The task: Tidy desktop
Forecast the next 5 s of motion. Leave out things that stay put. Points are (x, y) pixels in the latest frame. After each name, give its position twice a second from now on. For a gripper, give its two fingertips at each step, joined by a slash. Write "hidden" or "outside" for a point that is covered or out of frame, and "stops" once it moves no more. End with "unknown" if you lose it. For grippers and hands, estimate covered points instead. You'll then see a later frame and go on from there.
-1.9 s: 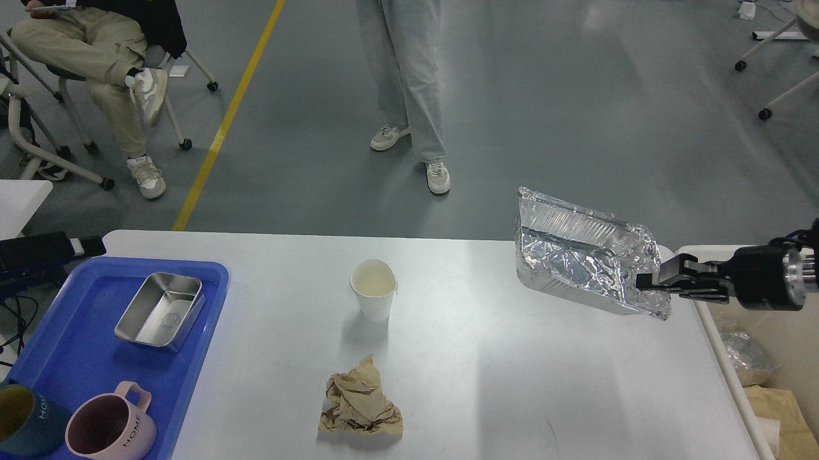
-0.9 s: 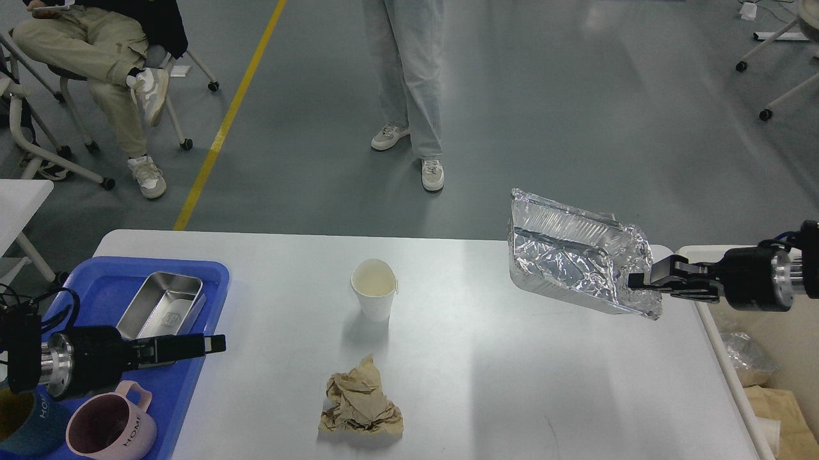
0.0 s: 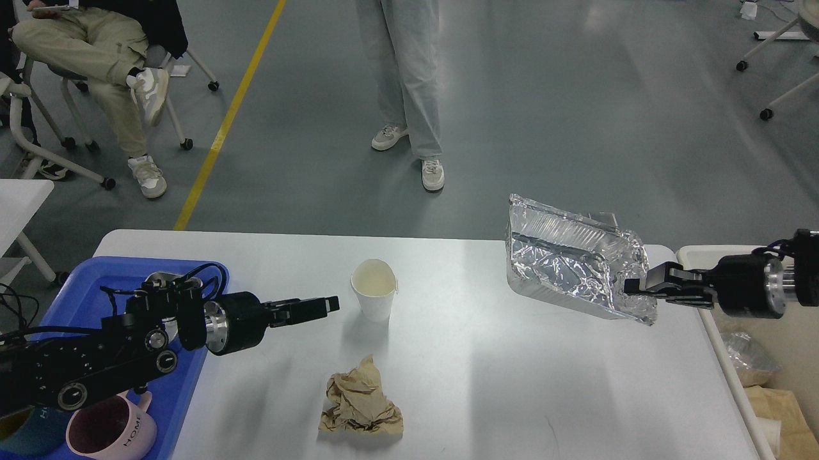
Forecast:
aluminum foil tray: (577, 261) (573, 262) (570, 266) (571, 266) (571, 266) (571, 266) (573, 263) (569, 264) (567, 262) (556, 252) (545, 253)
white paper cup: (374, 290) (374, 290) (374, 290) (374, 290) (374, 290) (375, 290) (384, 282) (381, 209) (408, 112) (480, 136) (543, 198)
robot's left gripper: (336, 299)/(300, 303) (352, 257)/(316, 265) (374, 257)/(342, 264) (365, 257)/(338, 263) (351, 263)/(328, 269) (369, 266)/(356, 270) (363, 275)/(363, 275) (354, 192)/(354, 192) (374, 89)/(374, 89) (507, 130)/(506, 131) (551, 193)/(550, 193)
robot's right gripper: (619, 284)/(619, 284) (615, 286)/(615, 286) (611, 288)/(611, 288) (612, 288)/(612, 288) (612, 288)/(612, 288) (612, 288)/(612, 288) (614, 286)/(614, 286) (610, 286)/(610, 286) (608, 285)/(608, 285) (589, 273)/(589, 273) (582, 270)/(582, 270)

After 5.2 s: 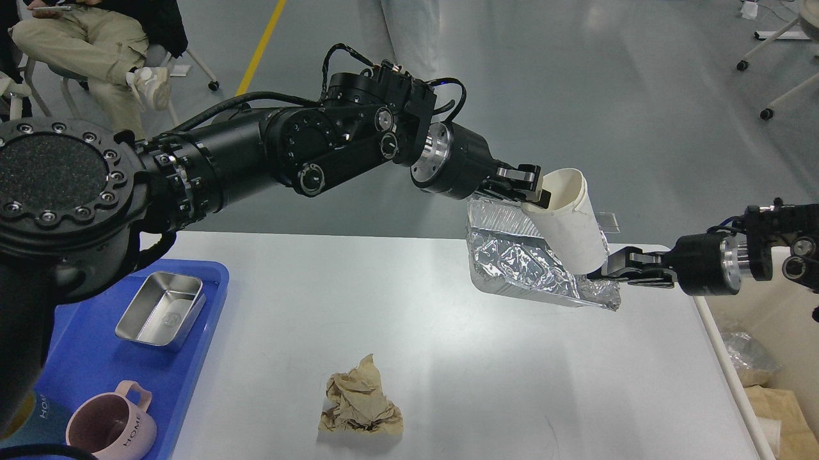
aluminum foil tray: (541, 253) (534, 266) (539, 264) (543, 273) (542, 276) (541, 282) (539, 286) stops
white paper cup: (567, 221) (581, 271) (583, 265) (586, 273) (586, 277) (584, 282) (582, 286) stops
robot's left gripper: (550, 193)/(547, 193) (567, 193)/(542, 192) (582, 190)/(544, 188) (465, 157)/(426, 158) (364, 227)/(330, 215) (278, 232)/(244, 222) (212, 186)/(176, 182) (282, 278)/(249, 267) (348, 367)/(319, 349) (373, 391)/(345, 371) (371, 393)/(359, 384)
robot's right gripper: (581, 271)/(581, 271) (581, 271)/(581, 271) (585, 272)/(585, 272) (589, 279)/(589, 279) (589, 284)/(589, 284) (586, 288)/(586, 288) stops

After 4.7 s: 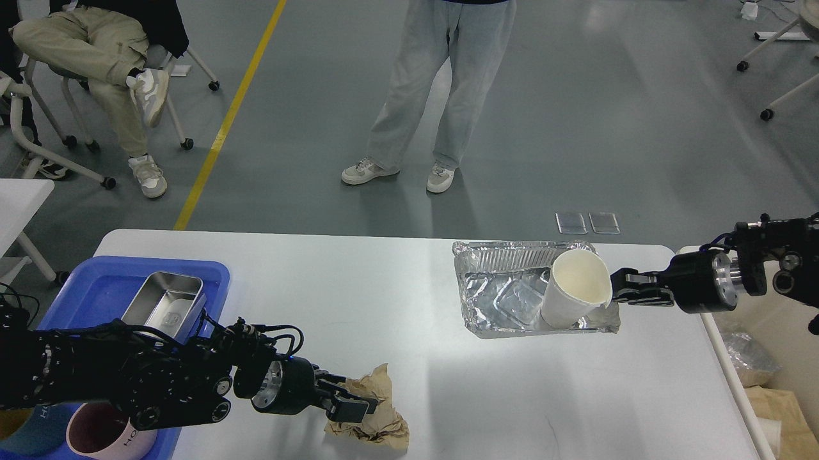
aluminum foil tray: (535, 289) (536, 288) (536, 287) (534, 286) (530, 285) (529, 284) (527, 279) (525, 279) (543, 267) (612, 245) (736, 255)
white paper cup: (576, 287) (577, 287) (577, 287) (573, 286) (569, 284) (568, 283) (568, 279) (567, 277) (581, 266) (644, 249) (762, 262)
crumpled brown paper: (369, 410) (366, 417) (363, 411) (335, 303) (430, 225) (478, 234) (490, 248) (495, 262) (515, 257) (586, 227) (716, 228)
robot's left gripper: (378, 398)/(349, 378) (353, 404)/(352, 404) (353, 396)/(353, 396) (322, 297)/(322, 297) (409, 173)/(408, 173) (468, 222)/(467, 221) (469, 237)/(465, 234) (511, 227)/(475, 213) (522, 207)/(481, 197) (421, 78)/(389, 100) (277, 25)/(262, 61)
robot's right gripper: (582, 293)/(582, 293) (582, 293)/(582, 293) (583, 293)/(583, 293) (581, 292)/(581, 292) (575, 288)/(575, 288) (573, 288)/(573, 288) (572, 281)/(572, 281) (572, 281)/(572, 281) (578, 279)/(578, 279) (660, 261)/(660, 261) (779, 297)/(779, 297)

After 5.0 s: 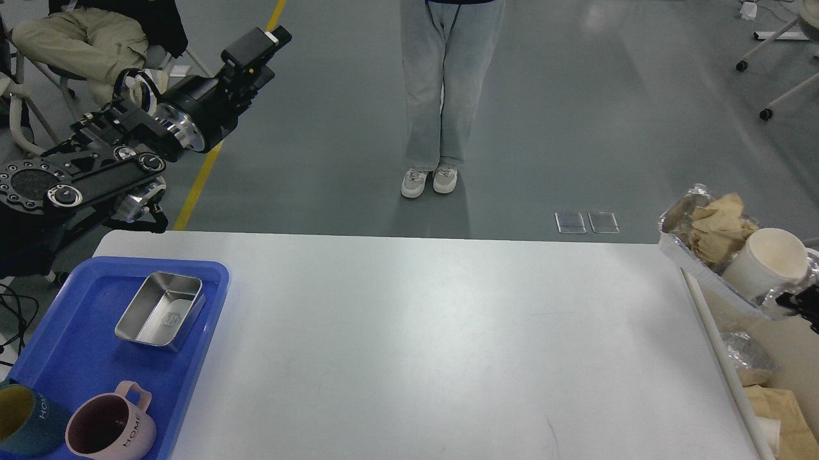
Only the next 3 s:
aluminum foil tray: (740, 256) (781, 309) (800, 381) (790, 432) (784, 433) (786, 434) hidden
white paper cup: (765, 263) (799, 330) (816, 365) hidden hidden hidden hidden
crumpled brown paper: (720, 229) (771, 286) (799, 317) hidden hidden hidden hidden
robot's left gripper: (274, 24)/(260, 61) (162, 8)/(166, 55) (134, 6)/(148, 56) outside/(143, 31) outside/(140, 35) (50, 16)/(116, 59) (81, 67)/(146, 98)
robot's right gripper: (782, 299)/(782, 299) outside outside outside outside (722, 94)/(680, 137) (635, 139)/(583, 158)

